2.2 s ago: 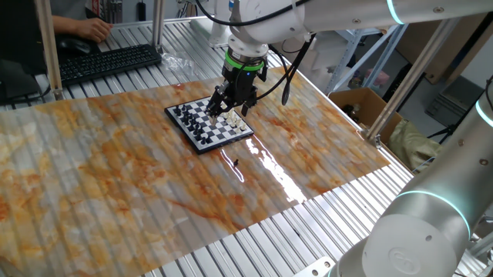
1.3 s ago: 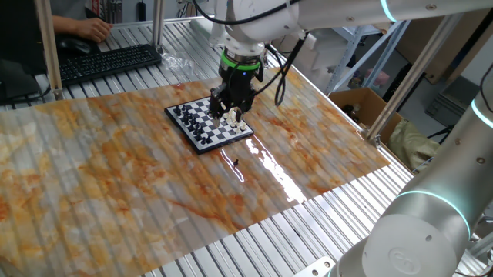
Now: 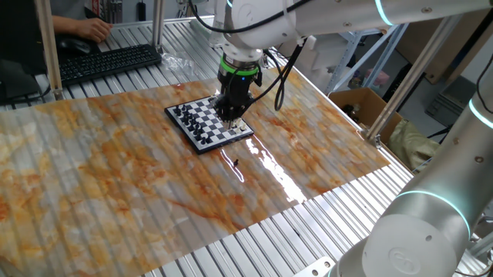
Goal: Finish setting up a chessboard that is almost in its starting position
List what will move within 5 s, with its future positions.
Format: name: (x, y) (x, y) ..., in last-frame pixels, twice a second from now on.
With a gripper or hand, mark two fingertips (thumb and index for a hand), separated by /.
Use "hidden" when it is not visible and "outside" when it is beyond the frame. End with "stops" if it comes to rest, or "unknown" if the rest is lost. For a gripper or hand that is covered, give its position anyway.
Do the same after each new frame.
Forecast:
gripper: (226, 129)/(226, 129) (227, 135)/(232, 134) (232, 142)/(238, 141) (236, 149)/(242, 147) (236, 153)/(243, 151) (234, 158)/(245, 154) (234, 161)/(245, 158) (236, 162)/(242, 161) (238, 162)/(238, 161) (235, 161)/(240, 160) (234, 161)/(239, 159)

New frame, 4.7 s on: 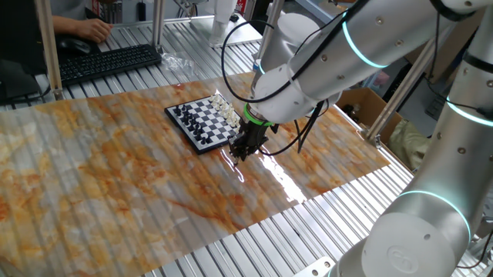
black chess pawn: (236, 163) (236, 163) (236, 163) (236, 163) (236, 163) (236, 162) (236, 159) (235, 156) (232, 150) (227, 143) (221, 137)
gripper: (234, 161)/(240, 159) (234, 160)/(239, 159) (234, 161)/(239, 160) (234, 162)/(239, 160) (234, 162)/(239, 161) (236, 162)/(237, 162) (235, 159)/(237, 159) (235, 155)/(237, 155) (231, 151)/(233, 151) (224, 144)/(226, 144) (219, 137)/(220, 137)

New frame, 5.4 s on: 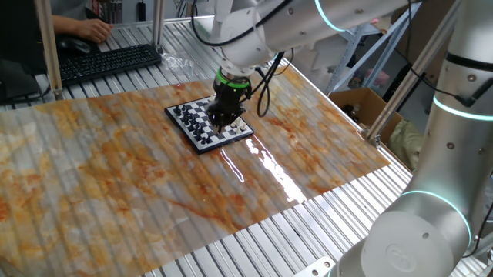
black chess pawn: (217, 132) (214, 130) (211, 127) (210, 126) stops
gripper: (215, 133)/(217, 132) (212, 130)/(214, 130) (210, 127)/(212, 127) (209, 126)/(210, 126) stops

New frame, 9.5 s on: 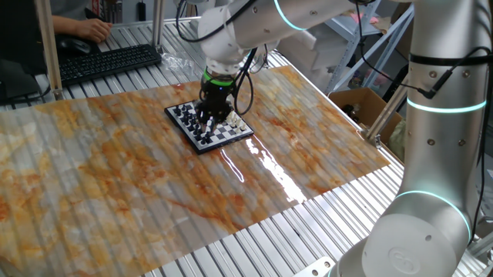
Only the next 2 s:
human hand: (111, 25)/(108, 35) (111, 25)/(108, 35) (114, 28)/(111, 38) (121, 34)/(122, 41) (129, 39)/(139, 43)
gripper: (204, 131)/(210, 131) (210, 128)/(211, 128) (217, 130)/(217, 130) (222, 129)/(222, 129) (228, 129)/(228, 129)

